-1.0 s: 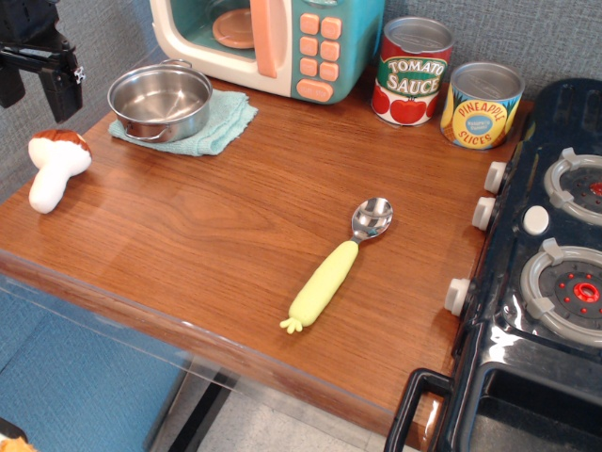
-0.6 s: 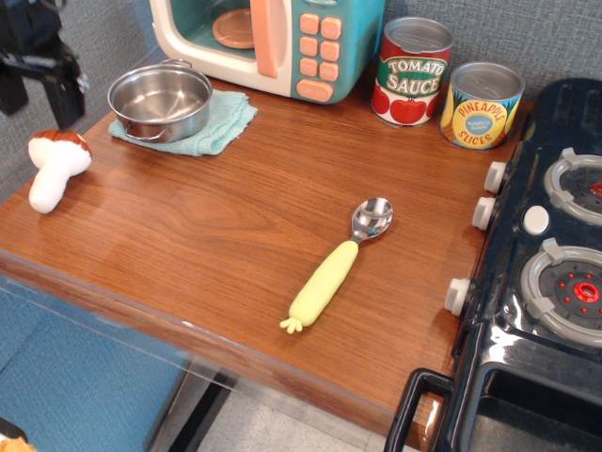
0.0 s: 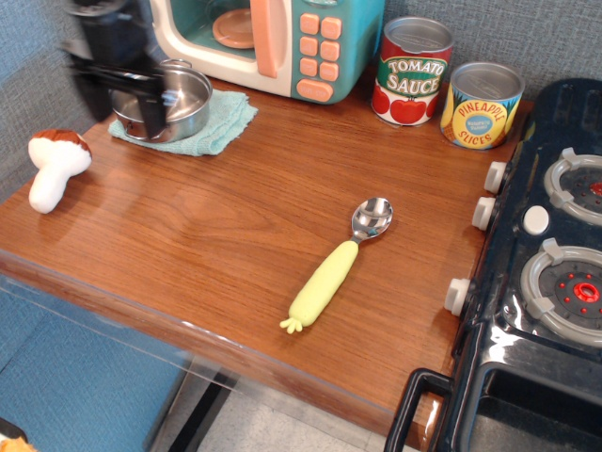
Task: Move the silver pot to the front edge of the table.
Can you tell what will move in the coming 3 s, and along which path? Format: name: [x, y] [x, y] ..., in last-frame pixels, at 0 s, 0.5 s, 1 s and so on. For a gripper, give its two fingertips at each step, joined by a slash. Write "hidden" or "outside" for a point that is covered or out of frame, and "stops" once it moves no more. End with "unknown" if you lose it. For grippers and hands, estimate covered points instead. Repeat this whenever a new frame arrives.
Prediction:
silver pot: [161, 102] [160, 102] [159, 103] [158, 101] [145, 124] [111, 186] [99, 203]
black robot gripper: [101, 120]/[156, 134] [173, 116]/[217, 132] [183, 119]/[206, 129] [183, 109]/[197, 118] [159, 121]/[172, 132] [121, 188]/[133, 200] [107, 212]/[119, 224]

